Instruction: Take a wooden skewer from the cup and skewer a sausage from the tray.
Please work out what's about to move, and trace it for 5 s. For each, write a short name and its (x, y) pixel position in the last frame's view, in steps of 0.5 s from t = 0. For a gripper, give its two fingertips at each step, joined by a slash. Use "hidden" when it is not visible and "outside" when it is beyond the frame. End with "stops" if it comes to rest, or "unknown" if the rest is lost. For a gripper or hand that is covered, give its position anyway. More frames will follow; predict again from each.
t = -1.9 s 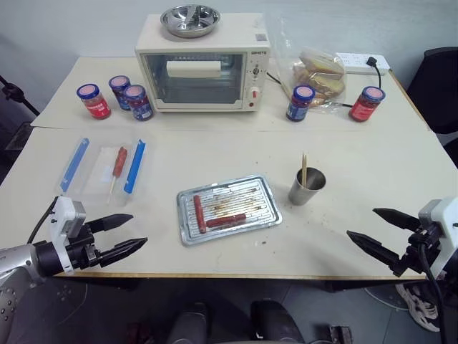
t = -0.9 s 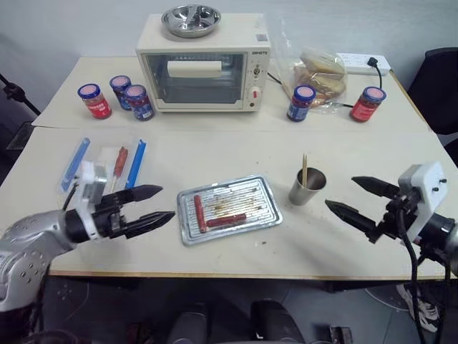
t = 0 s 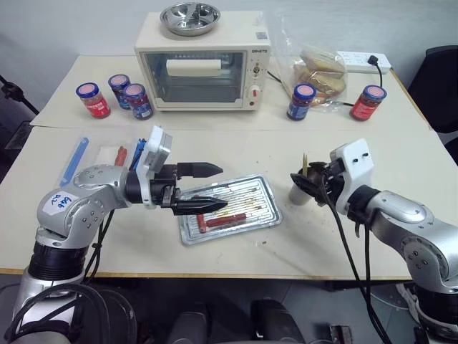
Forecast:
wooden skewer: (304, 176) (304, 176) (304, 176) (304, 176) (303, 177) (299, 173) (292, 149) (286, 125) (280, 118) (273, 120) (273, 120)
wooden skewer: (305, 177) (305, 177) (305, 177) (305, 177) (308, 176) (307, 177) (308, 183) (309, 188) (303, 187) stops
left gripper: (223, 171)/(228, 203) (225, 169)/(230, 203) (225, 168)/(230, 201) (225, 167)/(230, 200) (227, 165)/(232, 199) (230, 163)/(236, 196) (237, 152)/(247, 184) (243, 142)/(258, 172) (256, 131)/(270, 151) (265, 124)/(277, 139) (270, 122)/(276, 129)
right gripper: (308, 163)/(290, 174) (308, 159)/(289, 170) (304, 158)/(285, 168) (303, 159)/(284, 170) (303, 163)/(285, 171) (299, 155)/(288, 161) (299, 123)/(294, 130) (300, 90)/(300, 99) (300, 87)/(302, 96) (296, 94)/(298, 102) (296, 96)/(298, 104)

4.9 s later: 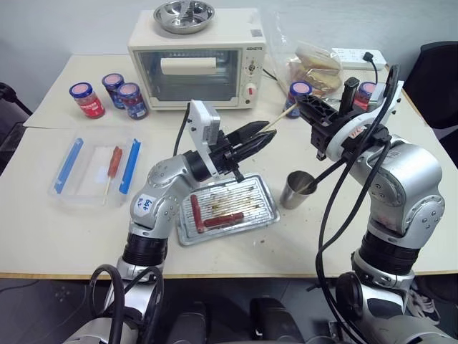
wooden skewer: (273, 121) (272, 118) (232, 130) (189, 152) (164, 186) (162, 180) (166, 177) (170, 178) (170, 176) (187, 180) (203, 183)
red sausage: (224, 220) (224, 220) (224, 220) (224, 220) (223, 220) (223, 220) (223, 220) (223, 220) (222, 220) (245, 213) (268, 207)
left gripper: (270, 123)/(277, 130) (269, 118)/(272, 121) (225, 131)/(227, 135) (177, 152)/(180, 157) (152, 186)/(154, 191) (150, 179)/(152, 184) (154, 176)/(156, 181) (157, 176)/(159, 182) (158, 176)/(160, 181) (174, 177)/(174, 183) (190, 179)/(189, 186)
right gripper: (296, 96)/(298, 104) (296, 94)/(298, 102) (287, 118)/(283, 130) (274, 148)/(264, 167) (235, 194)/(232, 217) (232, 204)/(230, 219) (230, 209)/(228, 226) (228, 210)/(225, 226) (225, 214)/(224, 226) (249, 208)/(248, 219) (274, 202)/(272, 213)

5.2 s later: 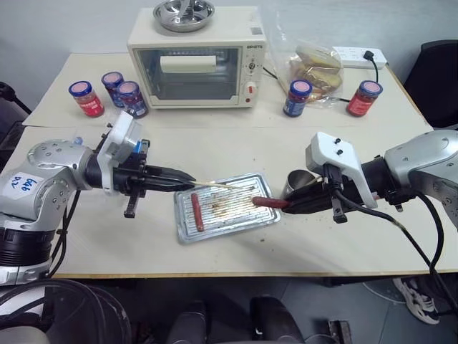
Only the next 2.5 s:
wooden skewer: (210, 184) (216, 190) (223, 191) (233, 190) (228, 203) (162, 160)
red sausage: (278, 204) (276, 199) (273, 197) (274, 196) (266, 208) (192, 143)
left gripper: (196, 180)/(195, 186) (201, 185)/(200, 191) (208, 186)/(207, 191) (219, 185)/(218, 191) (212, 198)/(212, 204) (148, 168)/(151, 173)
right gripper: (283, 200)/(281, 210) (282, 194)/(280, 205) (278, 193)/(276, 204) (279, 193)/(276, 204) (275, 171)/(271, 201) (264, 130)/(251, 165)

